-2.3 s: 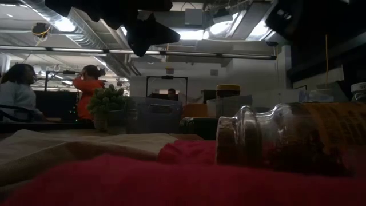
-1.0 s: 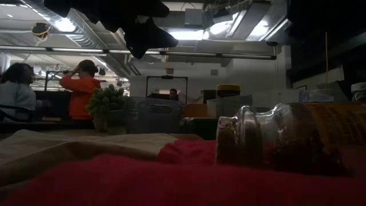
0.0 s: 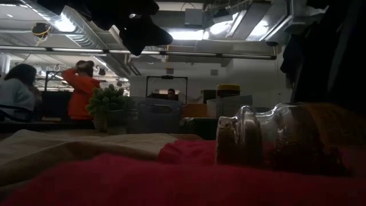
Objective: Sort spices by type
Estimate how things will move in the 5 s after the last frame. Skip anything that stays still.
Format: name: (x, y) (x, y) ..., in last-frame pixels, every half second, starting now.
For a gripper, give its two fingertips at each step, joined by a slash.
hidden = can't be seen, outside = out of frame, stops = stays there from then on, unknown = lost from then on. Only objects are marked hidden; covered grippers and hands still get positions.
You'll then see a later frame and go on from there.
glass spice jar with orange label: (300, 139) (296, 140) (292, 141) (253, 95) (184, 21) (172, 13) (159, 5) (158, 3) (158, 2) (160, 2) (163, 3)
robot's left gripper: (171, 41)/(158, 15) (171, 41)/(157, 17) (171, 41)/(157, 17) (173, 38)/(159, 13) (165, 10)/outside (162, 6)/outside (160, 5)/outside (156, 1)/outside outside outside (160, 1)/outside
robot's right gripper: (349, 101)/(300, 135) (360, 161)/(303, 169) (314, 177)/(282, 177) (259, 77)/(249, 110) (180, 13)/(191, 44) outside/(163, 18) outside/(156, 14) outside/(152, 8) outside/(151, 7) outside/(148, 11) outside/(177, 25)

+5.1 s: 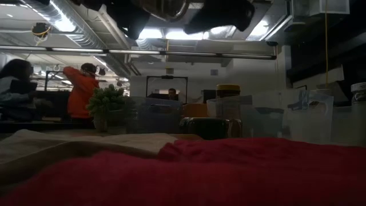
glass spice jar with orange label: (164, 3) (159, 29) (137, 71) (121, 102) (119, 116) (119, 119) (120, 119) stops
robot's left gripper: (162, 4)/outside (169, 29)/(165, 16) (142, 77)/(142, 74) (126, 102)/(128, 102) (123, 118)/(125, 119) (123, 118)/(125, 119) (123, 118)/(125, 119) (127, 99)/(130, 98) (129, 90)/(131, 87) stops
robot's right gripper: outside/(185, 28) outside/(223, 13) outside/(227, 3) outside/(227, 3) outside/(227, 3) outside/(227, 3) outside/(227, 3) (203, 15)/(213, 34) (186, 81)/(202, 85) (187, 89)/(205, 92) (190, 88)/(209, 92)

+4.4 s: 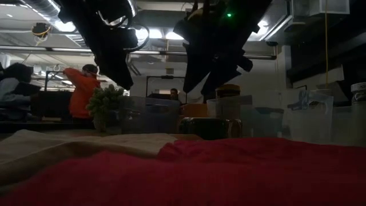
glass spice jar with dark green label: (210, 128) (210, 128) (210, 128) (210, 128) (210, 128) (210, 128) (210, 128) (210, 128) (212, 129) (212, 125) (210, 111)
robot's left gripper: (129, 89)/(131, 87) (129, 89)/(131, 86) (130, 88)/(132, 85) (159, 58)/(157, 50) (189, 71)/(187, 69) (198, 105)/(191, 110) (194, 118)/(185, 126) (194, 124)/(183, 132) (195, 126)/(184, 134) (198, 134)/(189, 141) (191, 117)/(182, 121)
robot's right gripper: (187, 89)/(205, 92) (188, 87)/(206, 91) (209, 94)/(227, 95) (211, 82)/(228, 86) (224, 30)/(238, 44) (235, 21)/(246, 42) (251, 8)/(258, 39) (251, 8)/(258, 39) (251, 8)/(258, 39) (255, 6)/(261, 39) (255, 7)/(261, 39)

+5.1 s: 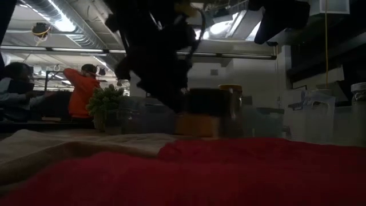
glass spice jar with dark green label: (208, 102) (193, 88) (179, 73) (168, 76) (158, 82) (157, 80) (169, 57) (181, 33) (188, 20) (199, 20) (188, 19)
robot's left gripper: (190, 109)/(181, 113) (170, 81)/(157, 80) (163, 67)/(148, 62) (163, 65)/(148, 60) (150, 74)/(134, 69) (149, 66)/(133, 57) (157, 47)/(138, 33) (161, 28)/(139, 9) (167, 18)/outside (163, 15)/outside (163, 16)/outside
robot's right gripper: (255, 7)/(261, 39) (217, 17)/(228, 37) (205, 58)/(219, 67) (198, 83)/(213, 87) (188, 25)/(202, 46) outside/(204, 25) (162, 2)/(180, 34) outside/(172, 31) outside/(170, 31) outside/(173, 26) outside

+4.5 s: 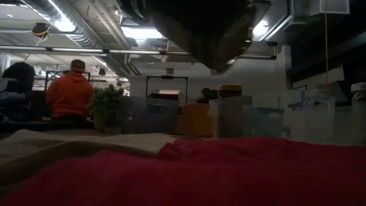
glass spice jar with dark green label: (199, 20) (188, 19) (178, 18) hidden hidden hidden hidden hidden hidden hidden hidden
robot's left gripper: (163, 15)/outside (163, 16)/outside outside outside outside outside outside outside outside outside outside
robot's right gripper: outside/(173, 26) outside outside outside outside outside outside outside outside outside outside

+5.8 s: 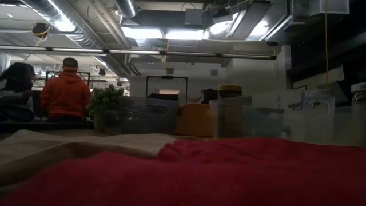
robot's left gripper: outside outside outside (72, 7)/outside (80, 35)/(71, 21) (82, 48)/(77, 36) (84, 46)/(78, 33) (84, 46)/(79, 34) (84, 47)/(79, 34) (84, 47)/(79, 36) (84, 65)/(80, 56)
robot's right gripper: outside outside outside outside (277, 19)/(266, 36) (298, 23)/(285, 38) (304, 36)/(293, 49) (289, 53)/(282, 62) (281, 72)/(285, 76) (281, 74)/(285, 77) (280, 68)/(280, 73)

